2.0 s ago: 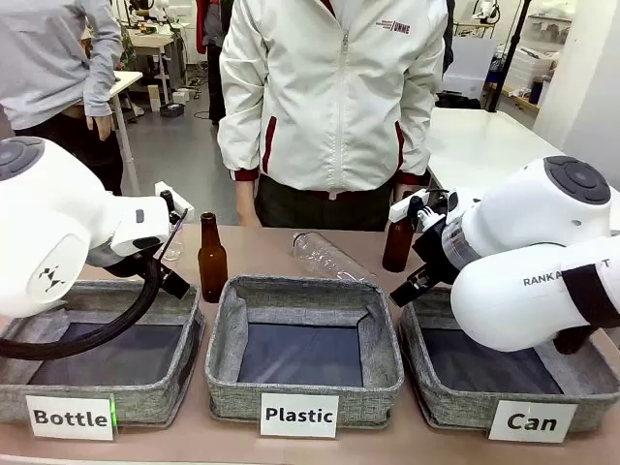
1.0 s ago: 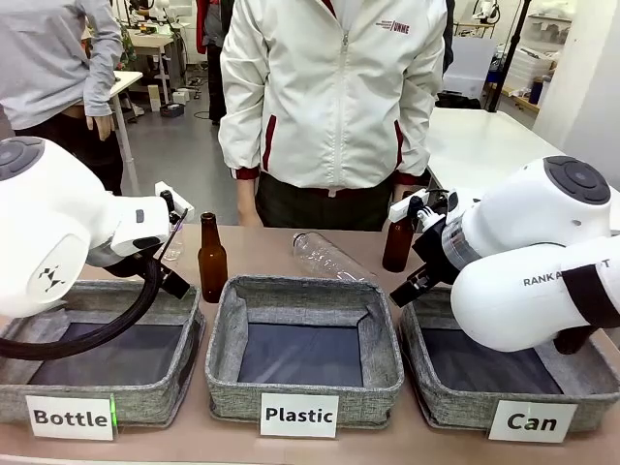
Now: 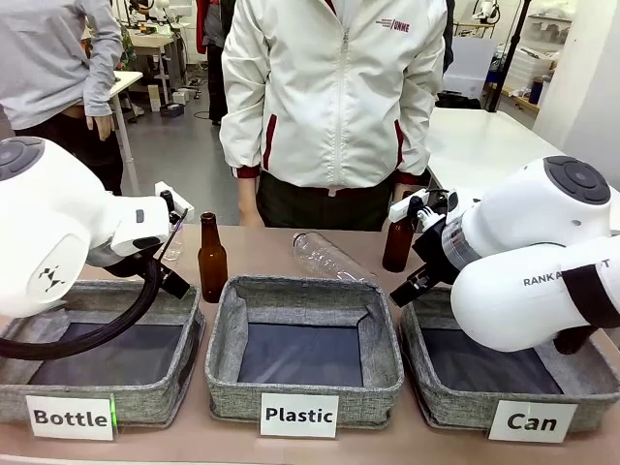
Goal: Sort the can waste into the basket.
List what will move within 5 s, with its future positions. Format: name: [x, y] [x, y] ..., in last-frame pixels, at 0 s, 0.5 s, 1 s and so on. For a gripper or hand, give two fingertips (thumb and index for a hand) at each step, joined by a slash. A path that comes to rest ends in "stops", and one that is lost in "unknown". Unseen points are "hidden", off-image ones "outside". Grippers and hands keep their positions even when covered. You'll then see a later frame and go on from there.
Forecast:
brown glass bottle: [399, 233] [399, 233] [399, 233] [399, 233] [399, 233] [401, 229] [408, 208] [353, 174] [314, 155] [244, 162] [123, 286]
hand on the left: [263, 232]/[256, 243] [263, 232]/[256, 243] [263, 232]/[256, 243] [264, 232]/[256, 243] [265, 232]/[256, 243] [266, 231]/[258, 242] [270, 227]/[263, 237] [312, 176]/[311, 202] [331, 140]/[320, 176] [264, 153]/[252, 183] [148, 258]/[106, 283]
hand on the right: [384, 232]/[390, 244] [383, 232]/[390, 244] [383, 232]/[390, 244] [382, 232]/[390, 243] [379, 224]/[399, 242] [380, 209]/[415, 240] [394, 195]/[396, 229] [355, 161]/[354, 192] [335, 165]/[333, 184] [351, 209]/[360, 216] [380, 234]/[388, 243]
robot's left gripper: [184, 294]/[150, 271] [197, 284]/[164, 268] [7, 230]/[16, 238] outside outside outside stops
robot's right gripper: [425, 276]/[392, 299] [432, 267]/[402, 285] [595, 270]/[596, 253] outside outside outside [611, 246]/[563, 231] [555, 252]/[504, 248] [525, 241]/[480, 235] [528, 247]/[483, 242] [496, 265]/[456, 264]

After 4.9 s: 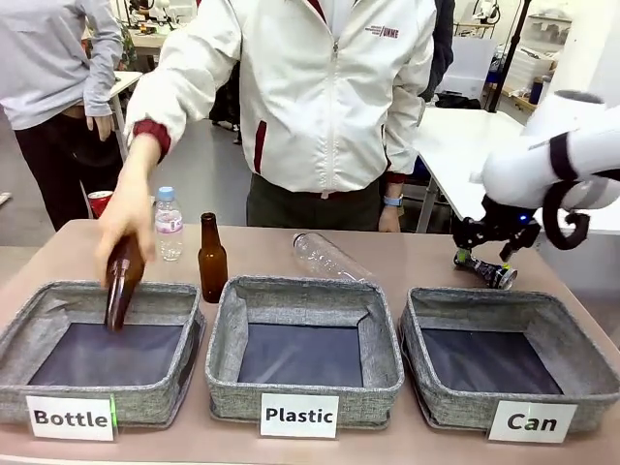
crushed black can: [485, 268] [485, 268] [487, 269] [495, 269] [495, 269] [503, 270] [504, 270] [500, 271] [500, 266] [501, 262] [501, 257]
brown glass bottle: [123, 279] [122, 315] [122, 336] stops
hand on the left: [148, 260]/[105, 285] [146, 253]/[109, 276] [182, 170]/[162, 185] [282, 223]/[274, 228] [246, 228]/[239, 238] [245, 228]/[239, 239] [239, 230]/[233, 241] [247, 224]/[239, 233] [256, 224]/[248, 233] [264, 225]/[257, 233] [273, 226]/[265, 233]
hand on the right: [380, 233]/[387, 243] [383, 234]/[391, 244] [391, 236]/[399, 247] [394, 236]/[402, 247] [364, 230]/[372, 240] [360, 231]/[369, 241] [359, 231]/[368, 241] [359, 232]/[368, 242] [344, 240]/[357, 252] [328, 248]/[346, 261] [313, 256]/[335, 270]
robot's right gripper: [500, 261]/[460, 260] [490, 272]/[451, 271] [492, 271]/[452, 269] [500, 268]/[460, 267] [501, 274]/[460, 275] [509, 269]/[468, 273] [510, 268]/[470, 273] [516, 265]/[476, 271] [504, 270]/[483, 273] [497, 272]/[481, 274] [494, 262]/[493, 262]

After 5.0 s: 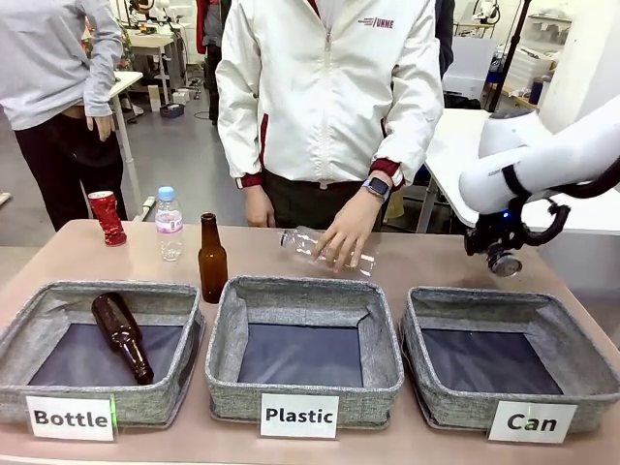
crushed black can: [501, 257] [539, 243] [549, 268] [545, 294] [513, 338] [482, 377] stops
large clear plastic bottle: [328, 252] [327, 235] [323, 270] [306, 339] [297, 368] stops
hand on the left: [273, 226]/[265, 233] [271, 225]/[263, 233] [269, 224]/[261, 233] [268, 224]/[260, 233] [266, 227]/[258, 237] [259, 230]/[252, 241] [249, 230]/[242, 242] [242, 231]/[235, 242] [244, 231]/[237, 242] [253, 231]/[245, 242] [269, 202]/[265, 211]
hand on the right: [313, 256]/[335, 270] [331, 225]/[334, 256] [337, 246]/[321, 263] [344, 245]/[308, 251] [353, 218]/[329, 220] [357, 212]/[355, 210] [356, 224]/[360, 230] [356, 232]/[364, 243] [360, 234]/[368, 244] [368, 235]/[375, 246] [396, 240]/[403, 251]
robot's right gripper: [494, 262]/[493, 262] [533, 231]/[533, 231] [507, 289]/[507, 289] [511, 301]/[541, 333] [517, 300]/[544, 330] [524, 295]/[546, 331] [610, 302]/[618, 301] outside outside outside outside

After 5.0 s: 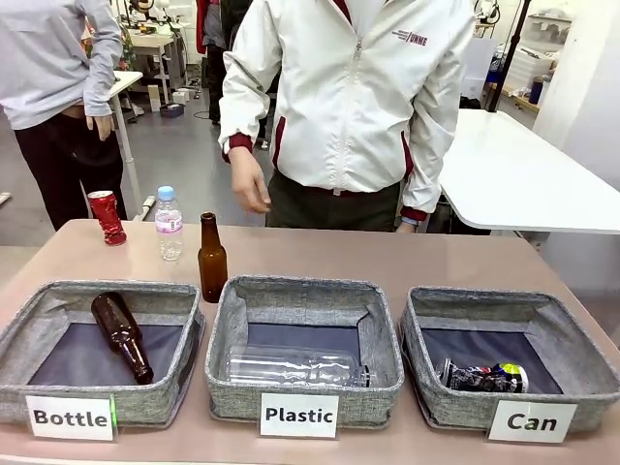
brown glass bottle: [212, 260] [212, 260] [200, 225] [122, 288] [89, 329] [88, 340] stops
hand on the left: [269, 202]/[265, 211] [232, 266]/[197, 271] [211, 207]/[189, 239] [145, 265]/[104, 291] [104, 299]/[75, 326] [139, 225]/[120, 248] [228, 173]/[219, 185] [235, 219]/[227, 230] [226, 231]/[219, 243] [228, 230]/[221, 241] [227, 223]/[213, 231]
hand on the right: [396, 240]/[403, 251] [384, 237]/[390, 248] [377, 237]/[384, 248] [373, 234]/[380, 245] [370, 231]/[378, 242] [365, 231]/[373, 242] [357, 233]/[365, 244] [345, 233]/[353, 243] [344, 234]/[351, 245] [347, 233]/[355, 243] [354, 233]/[361, 244]
robot's left gripper: outside outside [12, 216]/[2, 230] [8, 209]/outside outside outside outside outside/[5, 231] [39, 227]/[41, 213] [67, 218]/[62, 201] [70, 225]/[66, 208]

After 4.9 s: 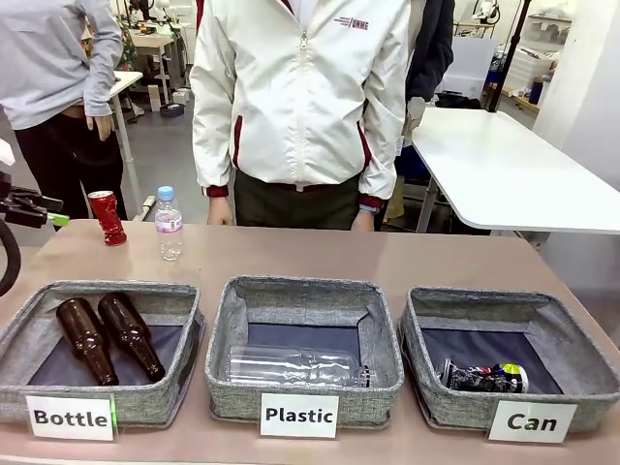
small water bottle with blue cap: [169, 224] [169, 224] [180, 213] [214, 213] [272, 267] [304, 332] [313, 332] stops
hand on the left: [232, 226]/[225, 237] [206, 210]/[167, 207] [208, 208]/[172, 215] [230, 209]/[202, 226] [282, 214]/[262, 247] [309, 212]/[289, 257] [297, 204]/[286, 235] [254, 225]/[244, 232] [222, 230]/[215, 241] [231, 232]/[223, 243] [225, 232]/[218, 243]
hand on the right: [352, 233]/[359, 244] [361, 233]/[369, 244] [361, 233]/[369, 244] [361, 232]/[369, 243] [364, 232]/[371, 243] [365, 232]/[373, 243] [360, 232]/[368, 243] [349, 232]/[356, 243] stops
robot's left gripper: [66, 222]/[62, 205] [88, 234]/[83, 217] [69, 224]/[63, 208] outside outside [56, 230]/[57, 210] [77, 239]/[78, 222] [100, 244]/[98, 228] [120, 235]/[118, 220] [126, 223]/[124, 213] [127, 225]/[127, 217]

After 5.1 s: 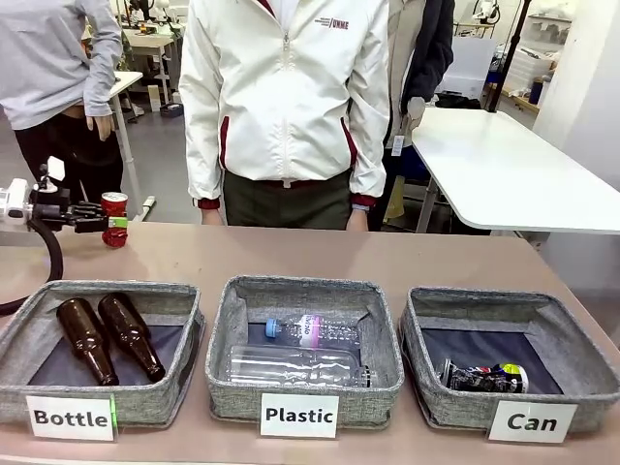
crushed black can: [484, 378] [484, 378] [484, 378] [484, 378] [484, 378] [484, 378] [484, 378] [484, 378] [487, 379] [492, 382] [497, 385]
crushed red can: [114, 220] [113, 216] [46, 187] [0, 198] [13, 195] [111, 197] [351, 233] [470, 265] [488, 292] [472, 313] [459, 330]
hand on the left: [224, 232]/[217, 243] [236, 233]/[230, 245] [260, 232]/[252, 243] [258, 232]/[250, 243] [259, 232]/[251, 243] [259, 232]/[251, 243] outside outside outside outside outside
hand on the right: [347, 232]/[355, 243] [361, 233]/[369, 244] [375, 233]/[383, 244] [374, 232]/[381, 243] [372, 232]/[380, 243] [372, 232]/[380, 243] outside outside outside outside outside
robot's left gripper: [128, 224]/[128, 218] [126, 218]/[126, 214] [64, 193]/[69, 187] outside/[7, 193] [1, 201]/[12, 193] [130, 212]/[139, 202] [412, 259]/[412, 248] [512, 302]/[511, 291] [512, 301]/[511, 289] [511, 309]/[511, 289] [505, 302]/[505, 267]

